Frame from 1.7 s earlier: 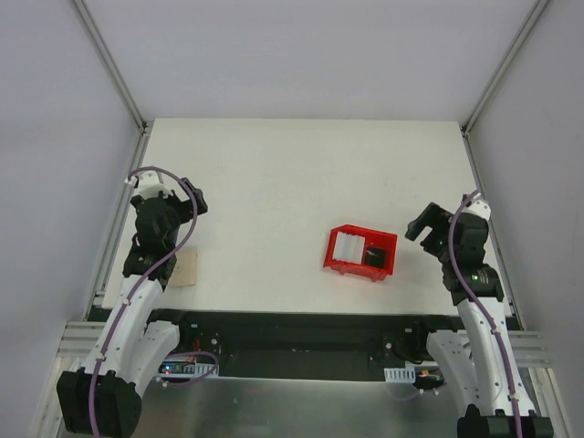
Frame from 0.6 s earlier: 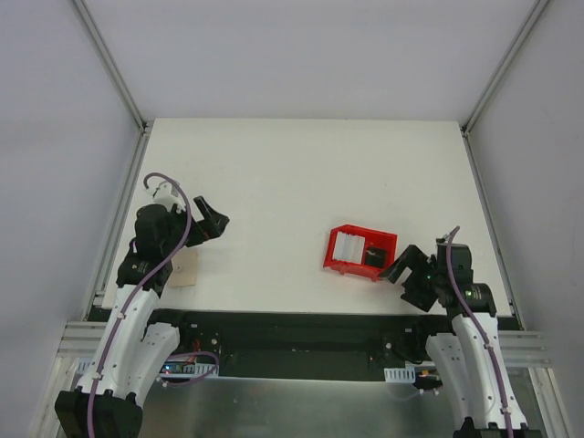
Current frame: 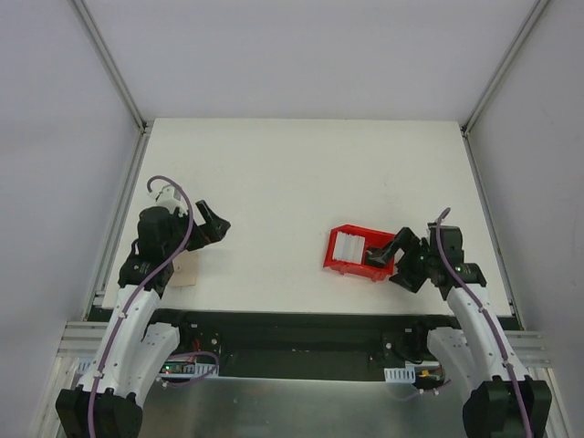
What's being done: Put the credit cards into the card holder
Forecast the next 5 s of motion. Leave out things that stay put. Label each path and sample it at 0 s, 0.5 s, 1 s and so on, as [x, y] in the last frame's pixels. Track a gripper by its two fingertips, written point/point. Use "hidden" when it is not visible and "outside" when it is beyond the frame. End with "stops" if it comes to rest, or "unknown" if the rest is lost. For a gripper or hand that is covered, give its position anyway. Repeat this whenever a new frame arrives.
red plastic bin: [360, 253] [349, 241] [337, 232] [326, 227] [319, 225] [319, 225] [319, 225] [318, 224] [317, 222] [312, 219] [311, 218]
beige card holder: [183, 267] [183, 267] [183, 267] [183, 267] [185, 267] [212, 265] [238, 270] [244, 275] [244, 275] [245, 276] [256, 280]
white credit card with dark stripe: [360, 250] [347, 239] [334, 229] [322, 224] [317, 224] [317, 224] [317, 224] hidden hidden hidden hidden
robot's left gripper: [202, 230]/[228, 222] [201, 237]/[227, 227] [182, 253]/[210, 237] [165, 270]/[191, 247] [181, 275]/[205, 253] [210, 269]/[234, 252] [245, 283]/[270, 268] [231, 267]/[260, 256] [215, 267]/[244, 256] [231, 267]/[257, 255] [242, 270]/[266, 258]
robot's right gripper: [371, 257]/[390, 277] [356, 250]/[375, 270] [341, 218]/[366, 229] [327, 219]/[351, 227] [324, 216]/[348, 223] [337, 220]/[362, 225] [323, 259]/[348, 264] [307, 242]/[331, 249] [296, 239]/[321, 248] [290, 231]/[314, 242] [281, 236]/[306, 245]

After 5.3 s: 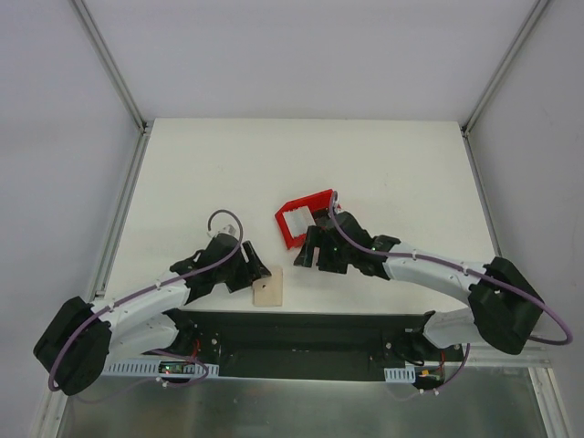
beige card holder: [267, 287] [275, 287] [276, 287] [286, 281] [292, 283] [296, 285] [291, 287] [287, 289] [279, 288] stops
robot's left gripper: [253, 282]/[269, 273] [260, 293]/[270, 288] [263, 292]/[271, 289] [249, 272]/[275, 267] [268, 252]/[282, 256] [295, 264]/[298, 274] [293, 269]/[296, 274] [291, 270]/[292, 271] [267, 280]/[269, 280] [263, 275]/[272, 272] [268, 277]/[270, 276]
robot's right gripper: [296, 263]/[318, 267] [287, 292]/[303, 294] [286, 295]/[288, 296] [297, 285]/[297, 285] [308, 279]/[308, 279] [311, 280]/[311, 280] [312, 279]/[312, 279] [313, 267]/[315, 258] [307, 279]/[318, 274] [284, 270]/[291, 270] [276, 276]/[282, 277]

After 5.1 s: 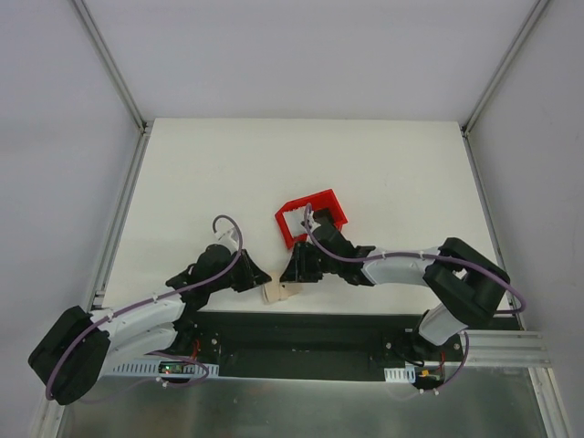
beige card holder: [282, 286] [278, 285] [275, 283] [276, 283] [275, 283] [275, 283] [274, 283] [272, 283] stops
robot's left gripper: [268, 277]/[270, 277] [265, 277]/[266, 276] [263, 278]/[265, 277] [263, 277]/[264, 277] [260, 278]/[262, 277] [260, 278]/[262, 278] [260, 279]/[262, 278] [257, 279]/[258, 277] [251, 281]/[261, 275] [237, 272]/[264, 268] [245, 269]/[271, 272]
robot's right gripper: [281, 279]/[287, 280] [281, 285]/[287, 286] [276, 288]/[279, 288] [273, 292]/[273, 292] [283, 303]/[284, 302] [297, 305]/[298, 303] [268, 272]/[270, 271] [284, 300]/[286, 299] [284, 302]/[286, 301] [283, 301]/[285, 300] [281, 297]/[284, 296]

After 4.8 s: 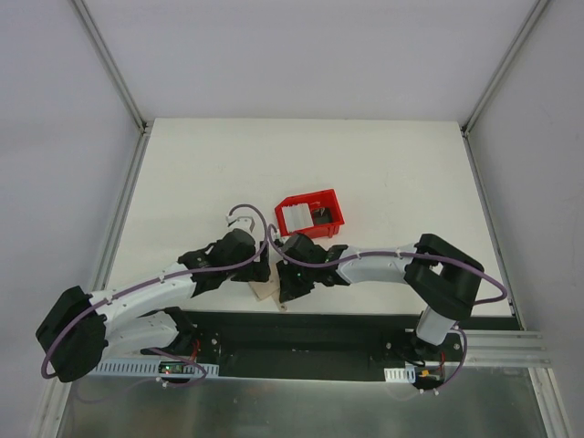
beige card holder: [268, 281] [273, 277] [276, 274] [277, 275] [277, 275] [277, 275] [279, 276] [279, 276] [278, 276] [274, 276] [271, 276]
robot's left gripper: [241, 268]/[269, 270] [255, 274]/[277, 277] [264, 282]/[284, 281] [257, 283]/[281, 281] [245, 260]/[273, 260] [261, 269]/[284, 268] [265, 274]/[287, 272] [256, 273]/[280, 271] [255, 272]/[280, 270] [265, 266]/[292, 268] [259, 275]/[286, 277]
robot's right gripper: [281, 299]/[283, 299] [287, 284]/[290, 284] [289, 271]/[292, 271] [292, 270]/[296, 269] [293, 271]/[298, 270] [294, 269]/[299, 269] [299, 267]/[305, 266] [292, 259]/[298, 258] [297, 273]/[301, 272] [300, 276]/[301, 276] [296, 275]/[297, 275]

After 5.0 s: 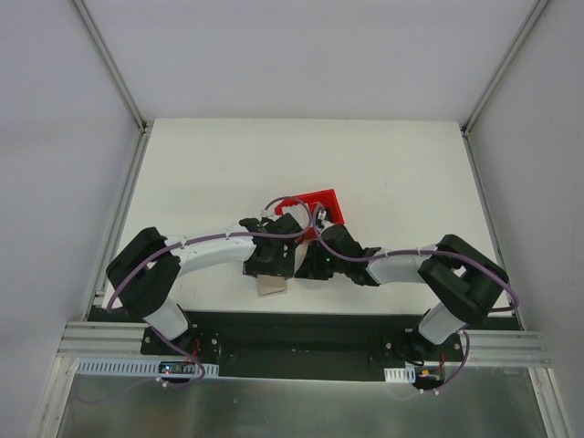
beige card holder: [271, 276] [270, 276] [269, 275] [268, 276] [260, 280] [260, 279] [269, 275] [274, 275] stops
robot's left gripper: [259, 274]/[286, 277] [263, 273]/[287, 275] [274, 272]/[281, 273] [267, 265]/[268, 265] [234, 284]/[239, 284] [237, 279]/[238, 278] [247, 276]/[247, 276] [252, 275]/[252, 275] stops
robot's right gripper: [296, 275]/[297, 275] [295, 275]/[296, 275] [294, 275]/[296, 275] [294, 275]/[296, 275] [295, 275]/[296, 275] [295, 275]/[296, 275] [302, 272]/[306, 272] [293, 258]/[298, 258] [299, 227]/[311, 227] [304, 209]/[325, 209] [297, 210]/[320, 209]

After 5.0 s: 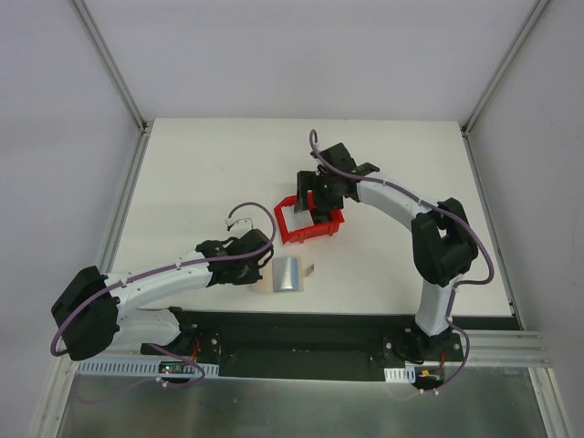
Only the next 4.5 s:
white credit card with dark stripe: [306, 215] [306, 215] [304, 216] [302, 216] [302, 216] [306, 214] [316, 209] [326, 205] [334, 201] [327, 194]
robot's right gripper: [297, 210]/[319, 210] [293, 216]/[315, 216] [294, 215]/[309, 215] [296, 214]/[306, 214] [300, 213]/[303, 213] [304, 211]/[305, 211] [315, 202]/[315, 202] [326, 200]/[326, 200] [336, 197]/[336, 197] [326, 185]/[326, 185]

